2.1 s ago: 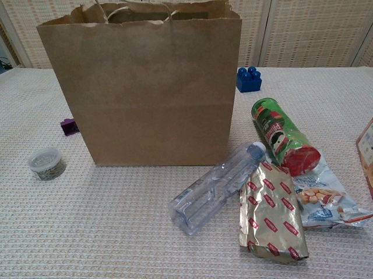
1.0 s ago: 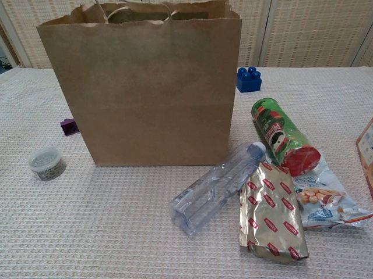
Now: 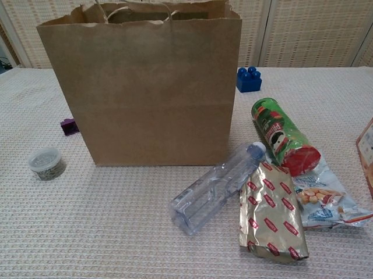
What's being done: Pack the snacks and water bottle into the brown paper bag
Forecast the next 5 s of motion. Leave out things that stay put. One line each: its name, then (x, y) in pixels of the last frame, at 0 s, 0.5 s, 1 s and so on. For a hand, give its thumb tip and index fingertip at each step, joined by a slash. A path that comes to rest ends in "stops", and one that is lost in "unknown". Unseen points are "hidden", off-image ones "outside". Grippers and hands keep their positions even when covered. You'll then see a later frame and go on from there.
orange and blue snack bag: (368, 156) (368, 157) (370, 171) (371, 192) hidden hidden hidden hidden (171, 7) (150, 13) hidden
right five-fingered robot hand: outside outside (372, 189)/(361, 142) outside outside outside outside outside (176, 3)/(153, 0) (180, 7)/(154, 0) outside

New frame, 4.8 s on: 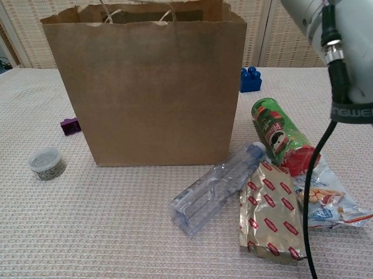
green Pringles can: (284, 137) (284, 137) (284, 137) (284, 137) (284, 137) (284, 137) (283, 137) (307, 120) (349, 26) hidden hidden
right five-fingered robot hand: outside outside (355, 109)/(308, 45) (346, 129)/(285, 80) (337, 143)/(269, 106) (325, 148)/(259, 121) (311, 149)/(252, 126) (334, 131)/(278, 112) outside outside outside

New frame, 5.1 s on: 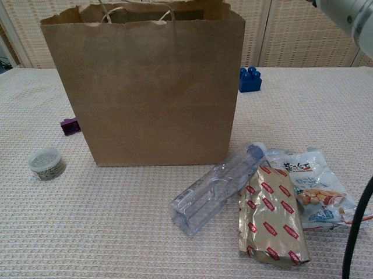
white peanut snack bag: (315, 189) (315, 189) (315, 189) (315, 189) (315, 189) (315, 189) (315, 189) (315, 189) (316, 187) (324, 169) (335, 144)
right five-fingered robot hand: outside outside (228, 17)/(172, 0) (210, 7)/(160, 0) outside (318, 28)/(291, 0) (356, 160)/(305, 83) (345, 227)/(286, 155) (339, 230)/(290, 168) (339, 210)/(305, 163) (349, 185)/(317, 137)

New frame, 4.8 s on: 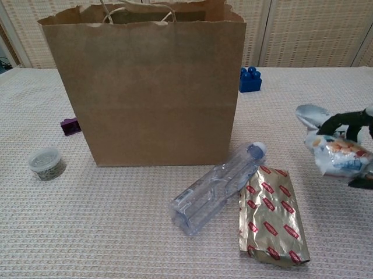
white peanut snack bag: (335, 144) hidden hidden hidden (195, 5) (179, 11) (164, 16) stops
right five-fingered robot hand: (349, 185)/(317, 137) outside outside outside (199, 16)/(175, 0) (191, 9)/(165, 0) (228, 8)/(200, 0) (319, 51)/(283, 7) (341, 153)/(271, 91) (317, 219)/(232, 177) (321, 239)/(233, 201)

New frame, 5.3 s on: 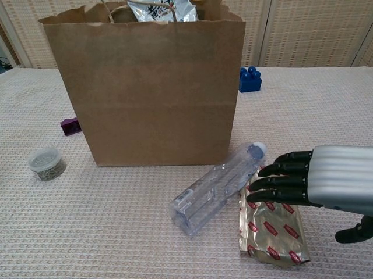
white peanut snack bag: (164, 16) (164, 16) (164, 16) (164, 16) (164, 16) (164, 16) (164, 16) (163, 17) (157, 21) (150, 22) hidden
gold foil snack pack with red logos: (272, 217) (271, 217) (285, 221) (307, 167) (341, 6) hidden (216, 3) hidden (184, 10) hidden hidden
right five-fingered robot hand: (336, 237)/(247, 199) (321, 248)/(235, 213) (311, 239)/(257, 218) (326, 184)/(280, 162) (344, 19)/(312, 0) outside outside outside (156, 14)/(135, 3) outside (322, 35)/(286, 11)

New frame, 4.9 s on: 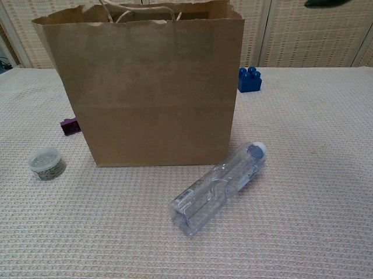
clear plastic water bottle: (217, 188) (217, 188) (217, 188) (217, 188) (223, 186) (259, 147) (309, 19) hidden (203, 3) (178, 2) (166, 8)
right five-fingered robot hand: (305, 4)/(280, 0) (361, 142)/(290, 63) (304, 200)/(221, 146) (268, 207)/(199, 162) (252, 201)/(204, 165) (275, 159)/(250, 128) (323, 37)/(300, 0) outside outside outside outside

